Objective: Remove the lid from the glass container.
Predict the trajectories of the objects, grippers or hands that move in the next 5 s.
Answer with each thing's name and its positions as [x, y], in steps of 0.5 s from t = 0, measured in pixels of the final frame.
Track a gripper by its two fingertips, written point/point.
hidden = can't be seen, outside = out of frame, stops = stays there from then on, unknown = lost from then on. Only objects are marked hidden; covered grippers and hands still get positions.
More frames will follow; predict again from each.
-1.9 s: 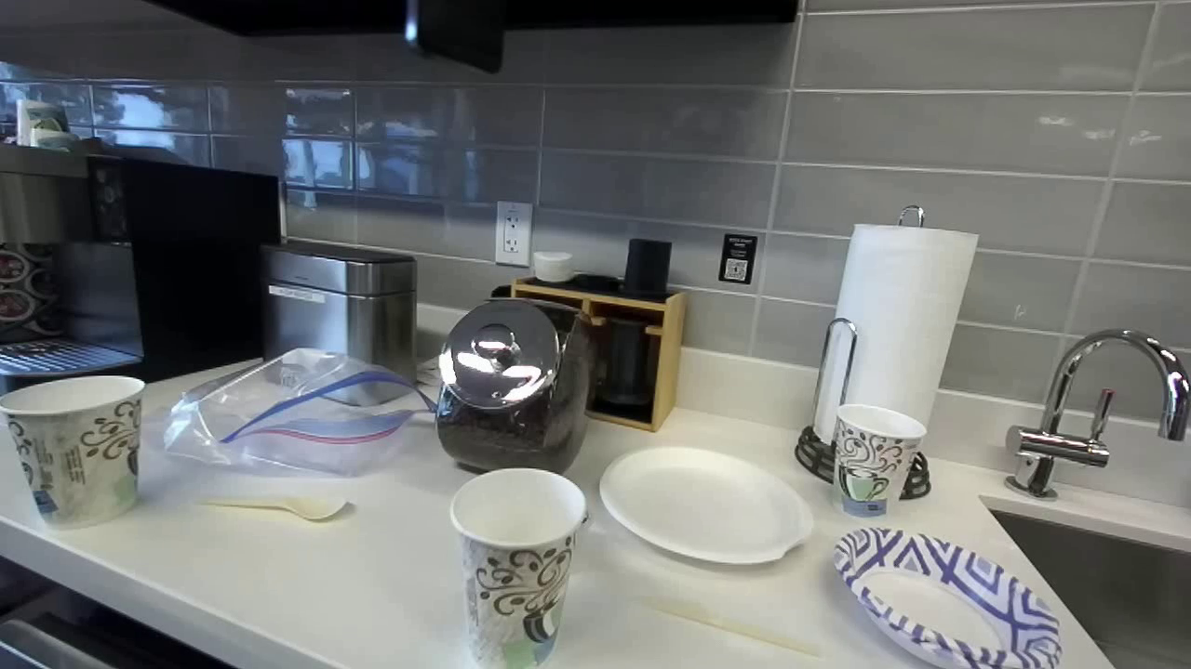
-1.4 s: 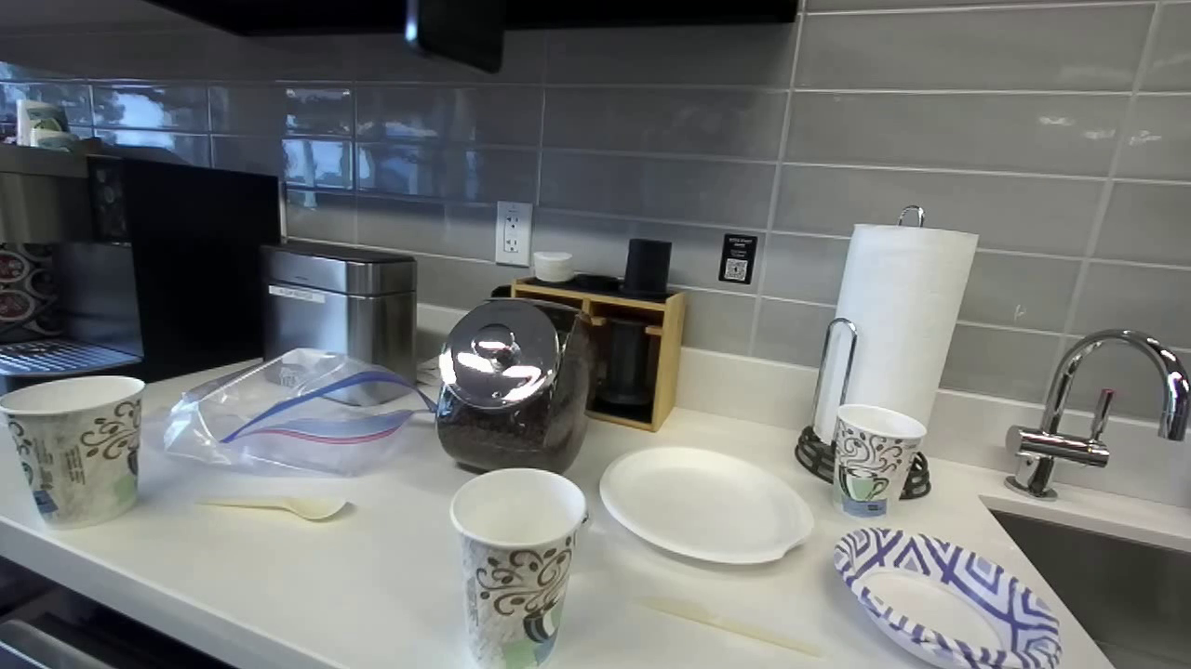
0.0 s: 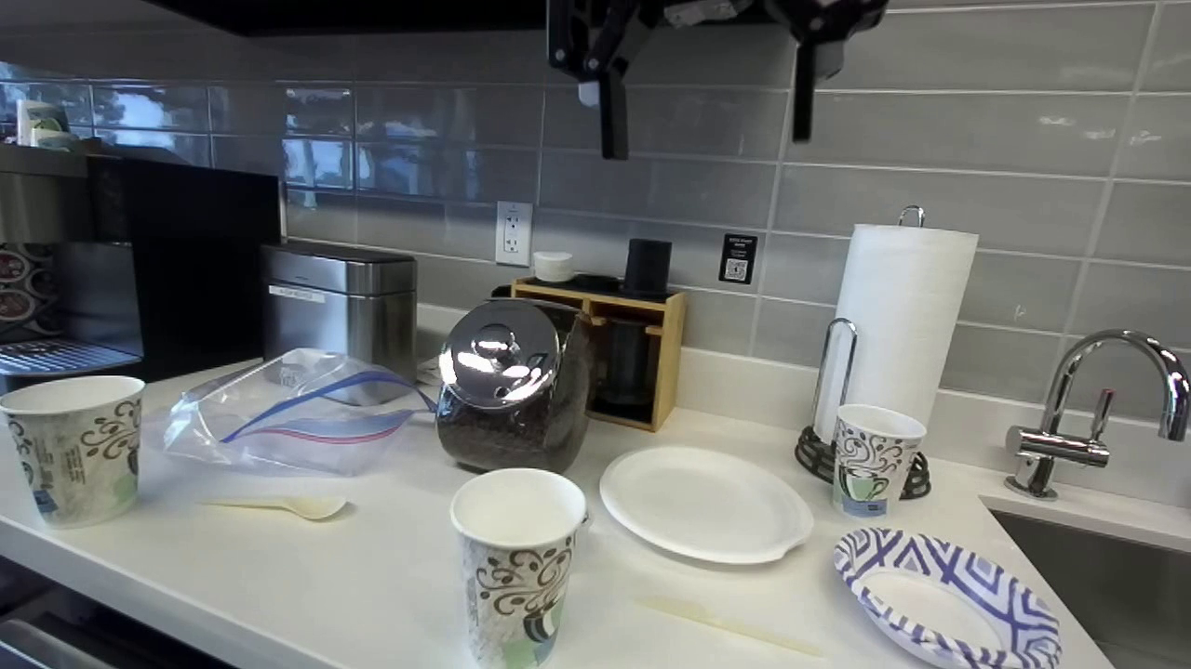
gripper: [799, 147]/[625, 162] [671, 233]/[548, 221] [652, 245]/[534, 232] [651, 246]/[533, 233] [632, 245]/[529, 234] [580, 270]/[493, 244] [554, 276]/[471, 242] [551, 275]/[467, 241] [537, 280]/[448, 257] [558, 301]/[472, 292] [547, 326]/[467, 318]

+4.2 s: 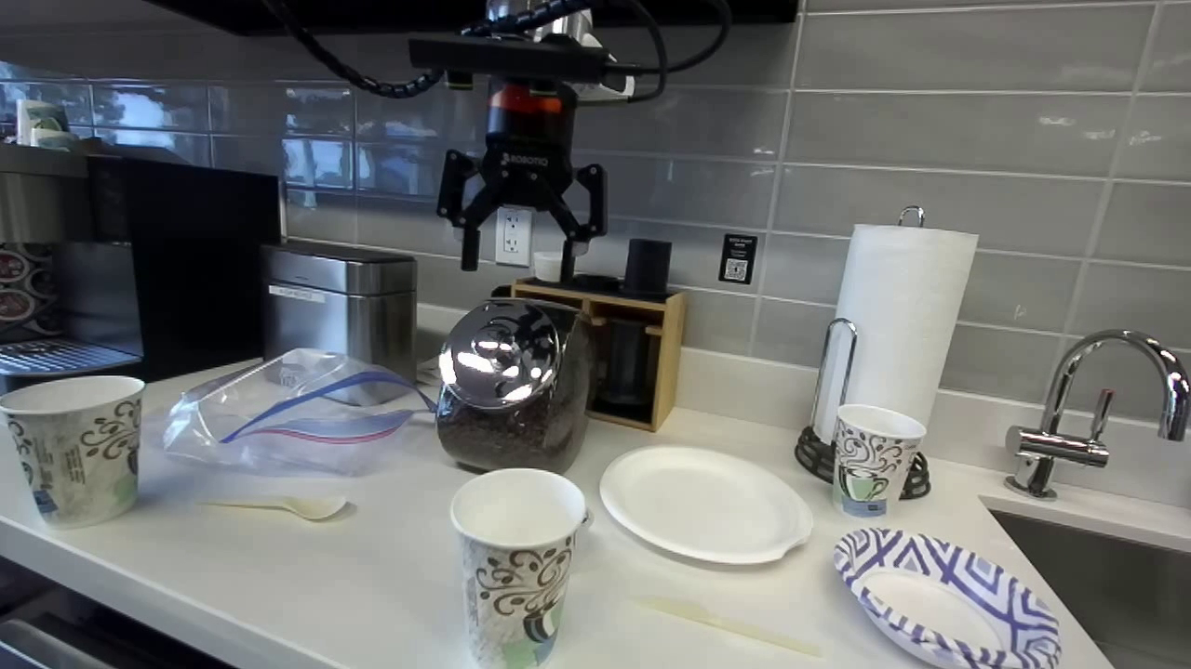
round chrome jar lid with knob: [499, 353] [499, 353] [499, 353] [499, 353] [499, 352] [498, 337] [505, 314] [536, 310] [593, 321] [624, 343] [662, 369]
gripper: [566, 283]/[476, 271] [549, 312]/[466, 304] [541, 337]/[462, 326] [519, 351]/[459, 339] [510, 355]/[473, 346] [512, 339]/[474, 331] [510, 304]/[471, 297] [565, 298]/[522, 290] [624, 315]/[579, 304] [633, 327]/[588, 316] [686, 367]/[641, 352]

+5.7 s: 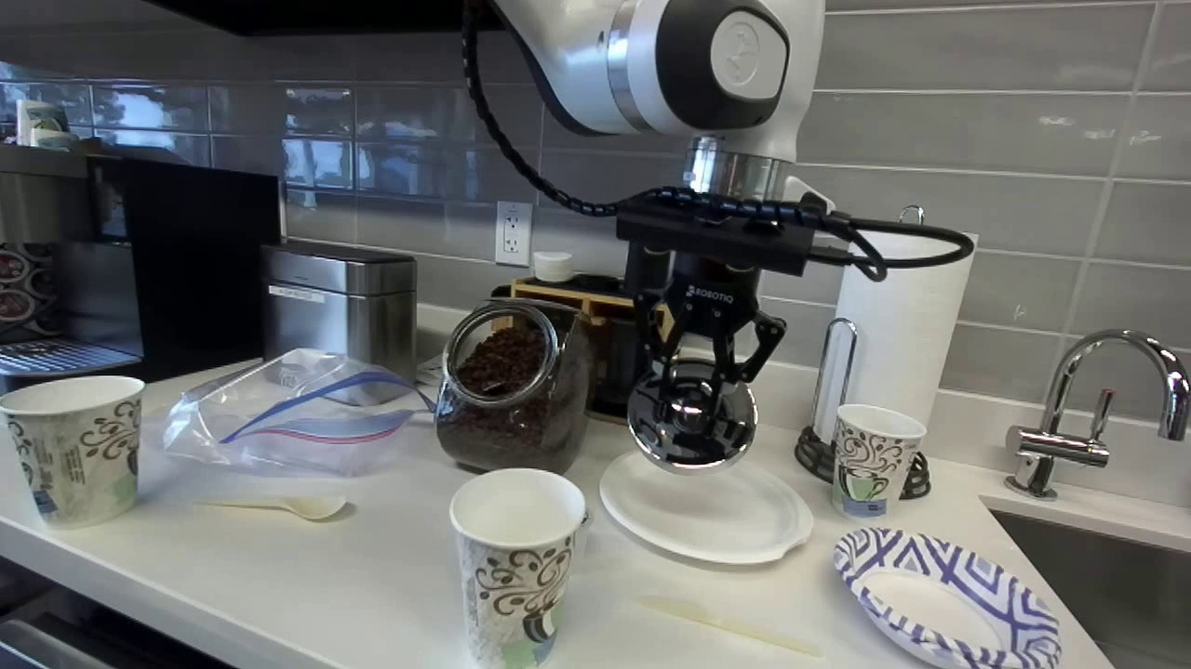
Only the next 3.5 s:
round chrome jar lid with knob: [690, 416] [701, 448] [700, 472] [698, 495] stops
gripper: [711, 414]/[669, 401] [722, 448]/[681, 436] [721, 467]/[680, 456] [758, 454]/[679, 434] [767, 435]/[683, 414] [746, 414]/[658, 391] [755, 392]/[657, 372] [771, 359]/[666, 346]

